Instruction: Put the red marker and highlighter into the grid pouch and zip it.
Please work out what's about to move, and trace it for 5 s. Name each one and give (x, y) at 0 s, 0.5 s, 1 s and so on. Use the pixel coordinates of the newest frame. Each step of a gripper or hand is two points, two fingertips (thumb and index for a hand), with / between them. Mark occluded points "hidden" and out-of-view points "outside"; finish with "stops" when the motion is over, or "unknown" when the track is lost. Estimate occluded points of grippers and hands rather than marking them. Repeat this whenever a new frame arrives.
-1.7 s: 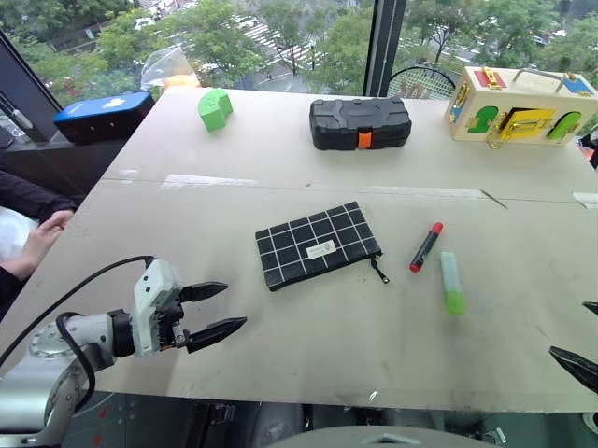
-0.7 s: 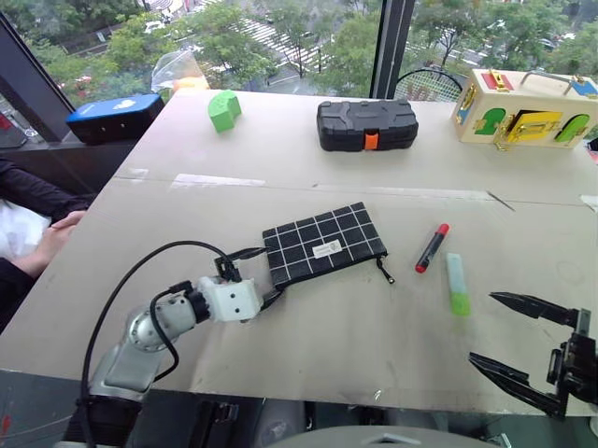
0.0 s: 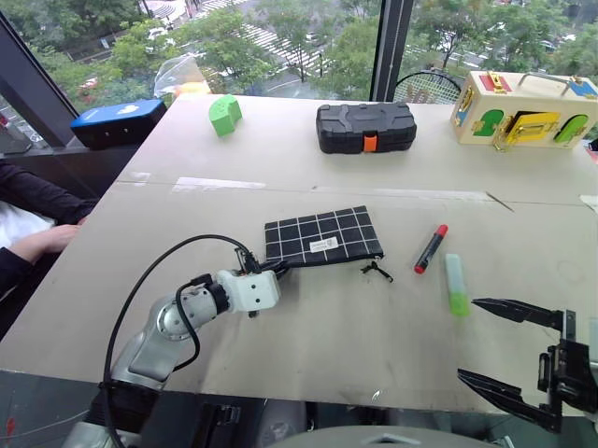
black grid pouch: (323, 238) (333, 229) (343, 220) (347, 216) (347, 215) (352, 215) stops
left gripper: (287, 261)/(291, 267) (296, 250)/(300, 254) (306, 238)/(309, 242) (310, 233)/(312, 237) (311, 232)/(314, 236) (315, 229)/(318, 233) (320, 227)/(323, 231) stops
right gripper: (471, 301)/(457, 372) (434, 272)/(425, 315) (398, 242)/(393, 258) (388, 231)/(385, 234) (388, 230)/(385, 234) (369, 231)/(366, 235) (338, 234)/(335, 238) (334, 233)/(330, 237) (366, 229)/(363, 235) (372, 215)/(364, 227) (375, 218)/(363, 231)
hand on the left: (75, 226)/(80, 231) (69, 224)/(74, 229) (64, 223)/(68, 228) (58, 225)/(62, 230) (53, 229)/(57, 234) stops
hand on the right: (88, 217)/(80, 226) (82, 214)/(75, 224) (77, 211)/(69, 222) (72, 212)/(64, 224) (69, 212)/(60, 226) stops

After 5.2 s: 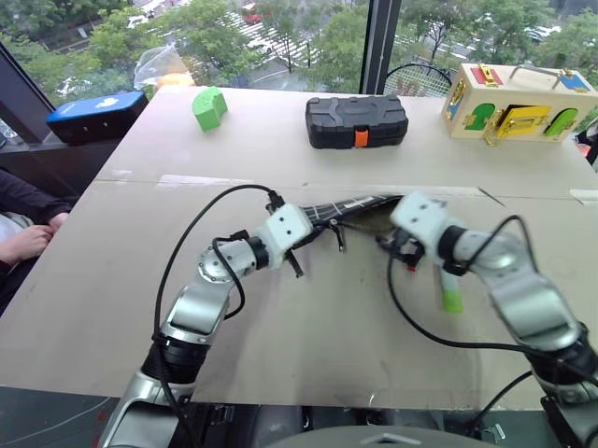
black grid pouch: (353, 215) (349, 205) (347, 206) (346, 207) (352, 209) (368, 218) (365, 217) (362, 217) (364, 220) (373, 222) (386, 216)
red marker: (426, 247) (422, 246) (408, 239) (404, 234) (392, 239) (391, 230) (382, 223) (373, 216) (374, 218) hidden hidden
green highlighter: (452, 284) (452, 284) hidden (452, 284) (452, 284) (452, 283) (449, 282) (446, 280) (453, 264) (414, 238) (398, 220)
left gripper: (324, 223)/(327, 228) (317, 216)/(320, 219) (315, 219)/(318, 223) (315, 220)/(318, 224) (320, 223)/(323, 227) (337, 233)/(339, 237) (333, 225)/(336, 229) (330, 217)/(333, 222) (331, 219)/(334, 225) (339, 224)/(341, 229) (355, 227)/(358, 233)
right gripper: (383, 231)/(376, 239) (416, 245)/(393, 259) (412, 252)/(401, 256) (402, 241)/(397, 245) (390, 246)/(386, 250) (391, 238)/(386, 243) (420, 267)/(410, 273) (449, 296)/(434, 303) (462, 277)/(452, 286) (431, 243)/(422, 258) (390, 215)/(381, 229)
hand on the right: (66, 215)/(56, 229) (66, 214)/(56, 229) (67, 214)/(57, 229) (64, 214)/(53, 229) (65, 213)/(53, 229) (64, 214)/(51, 232) (68, 211)/(55, 229) (71, 208)/(58, 226) (76, 206)/(62, 224) stops

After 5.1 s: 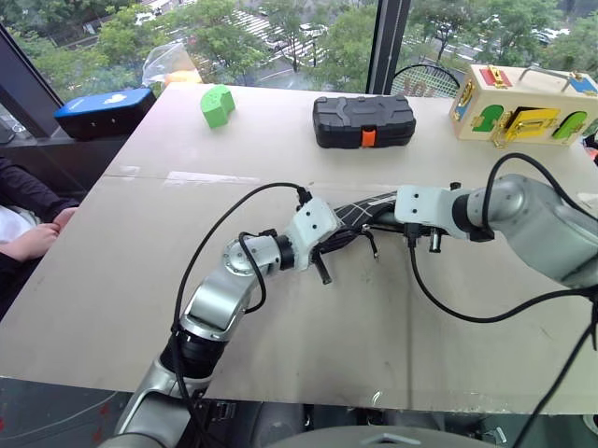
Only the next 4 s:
black grid pouch: (388, 215) (383, 215) (377, 215) (378, 217) (378, 217) (379, 219) (379, 222) (374, 220) (373, 218)
green highlighter: (396, 217) (384, 213) (376, 211) hidden hidden hidden hidden hidden hidden
left gripper: (357, 228)/(360, 233) (354, 221)/(357, 227) (347, 216)/(350, 221) (346, 216)/(349, 221) (347, 215)/(350, 220) (346, 216)/(349, 221) (344, 219)/(346, 225) (339, 220)/(342, 226) (335, 220)/(338, 225)
right gripper: (385, 211)/(376, 225) (388, 215)/(380, 237) (372, 229)/(351, 251) (351, 217)/(337, 238) (349, 218)/(329, 240) (342, 226)/(335, 234) (353, 221)/(349, 227) (396, 223)/(392, 228) (457, 233)/(453, 237)

